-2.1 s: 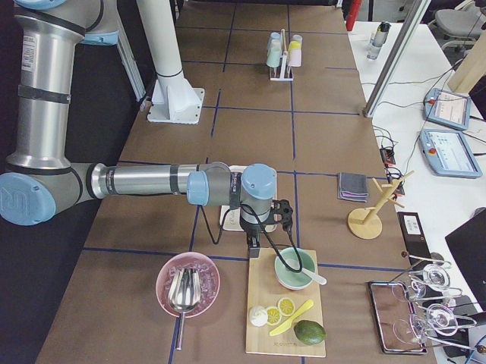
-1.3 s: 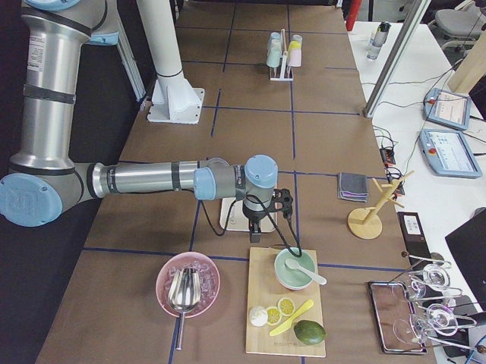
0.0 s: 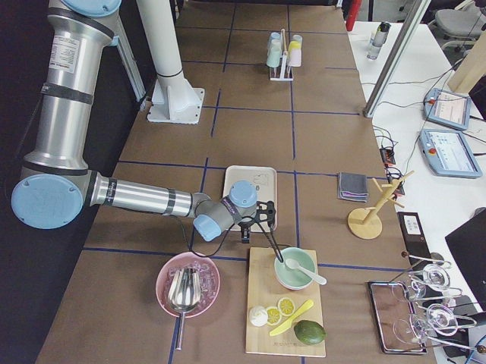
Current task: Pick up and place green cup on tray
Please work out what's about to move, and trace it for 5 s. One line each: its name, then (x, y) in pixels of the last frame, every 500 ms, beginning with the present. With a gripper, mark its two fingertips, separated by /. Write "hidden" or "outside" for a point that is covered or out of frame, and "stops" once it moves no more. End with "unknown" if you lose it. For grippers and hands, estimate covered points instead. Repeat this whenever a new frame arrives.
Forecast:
cream rectangular tray: (249, 198) (249, 198) (249, 197) (250, 195) (254, 187) (264, 165) (269, 137) (265, 113) (262, 108) (258, 109) (257, 109)
robot's right gripper: (246, 219)/(246, 239) (245, 222)/(245, 237) (244, 226)/(244, 237) (244, 229)/(244, 231) (247, 220)/(247, 222) (260, 193)/(260, 194) (267, 154)/(267, 156) (259, 128)/(259, 129) (252, 128)/(252, 129) (252, 129)/(252, 130) (256, 127)/(256, 132)

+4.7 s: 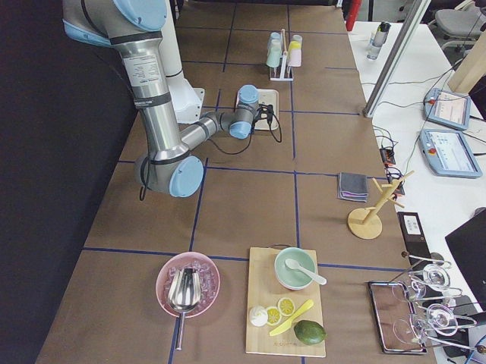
robot's left gripper: outside outside outside outside outside outside outside outside outside outside (308, 3)/(294, 8)
robot's right gripper: (252, 129)/(252, 130) (263, 126)/(261, 137) (278, 133)/(278, 151) (288, 166)/(294, 185) (269, 205)/(275, 228) (254, 227)/(256, 253) (253, 230)/(255, 257) stops

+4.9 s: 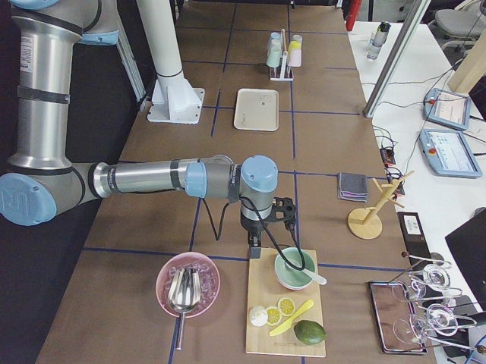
robot's left gripper: outside/(297, 5) (304, 11)/(290, 16) (297, 17)/(280, 25) (295, 17)/(279, 23) (290, 18)/(275, 19) (282, 27)/(269, 24) (280, 33)/(268, 30) (279, 39)/(267, 34) (281, 44)/(269, 40) (282, 48)/(271, 44) (283, 53)/(272, 48)
robot's right gripper: (251, 229)/(253, 255) (250, 231)/(251, 257) (249, 232)/(251, 258) (249, 232)/(250, 258) (248, 232)/(249, 259) (247, 233)/(248, 259) (246, 234)/(246, 260) (245, 234)/(246, 261) (245, 235)/(245, 262) stops

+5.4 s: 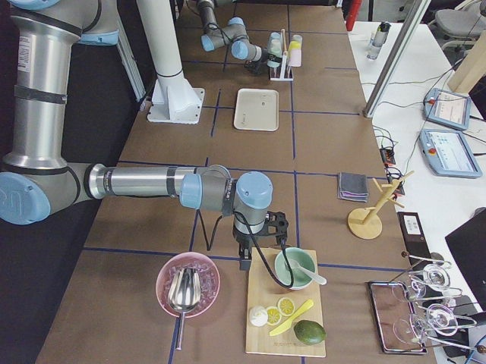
light green cup: (274, 57) (274, 57) (274, 57) (274, 55) (275, 53) (274, 41) (274, 29) (272, 24) (267, 35) (263, 46) (269, 74)
robot's left gripper: (284, 57)/(273, 52) (284, 59)/(272, 54) (283, 59)/(272, 55) (283, 59)/(273, 56) (284, 56)/(276, 54) (286, 48)/(278, 46) (286, 34)/(278, 33) (281, 23)/(272, 26) (276, 28)/(266, 36) (273, 42)/(264, 51) (279, 71)/(271, 77)

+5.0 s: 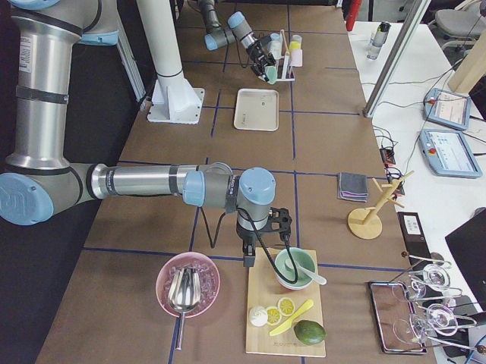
light green cup: (270, 74) (269, 84) (268, 91) (267, 93) (268, 95) (268, 98) (268, 100) (267, 102) (264, 101) (262, 101) (260, 100)
robot's left gripper: (278, 71)/(271, 77) (276, 85)/(269, 90) (276, 89)/(267, 95) (275, 91)/(266, 97) (275, 91)/(266, 98) (275, 91)/(266, 98) (275, 92)/(266, 98) (274, 94)/(265, 101) (273, 96)/(263, 102) (273, 92)/(261, 99) (272, 82)/(259, 88)

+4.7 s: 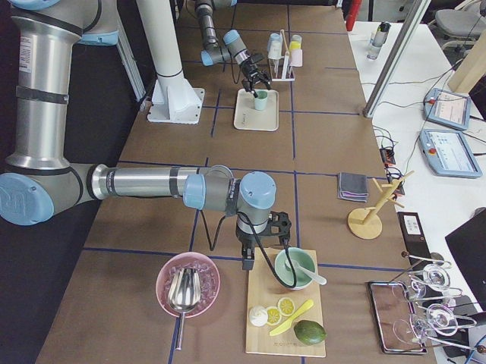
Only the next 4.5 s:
robot's left gripper: (272, 87)/(260, 94) (274, 76)/(261, 82) (282, 51)/(267, 60) (293, 28)/(278, 38) (302, 11)/(289, 20) outside outside outside outside outside

